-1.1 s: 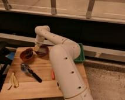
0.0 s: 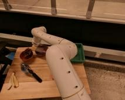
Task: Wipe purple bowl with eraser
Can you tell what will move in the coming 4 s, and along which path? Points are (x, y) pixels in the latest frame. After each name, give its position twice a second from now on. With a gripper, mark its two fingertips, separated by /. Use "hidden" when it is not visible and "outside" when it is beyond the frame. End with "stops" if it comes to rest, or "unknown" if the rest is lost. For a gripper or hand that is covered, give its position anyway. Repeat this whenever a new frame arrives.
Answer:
grey eraser: (39, 50) (42, 50) (40, 49) (41, 50) (41, 50) (41, 48) (40, 48) (41, 49) (42, 47)
robot's right gripper: (35, 48)/(36, 47) (39, 48)/(39, 48) (37, 47)/(37, 46) (37, 48)/(37, 48) (39, 48)/(39, 47) (36, 45)/(37, 44) (36, 46)/(37, 46) (37, 48)/(37, 47) (39, 45)/(40, 45)

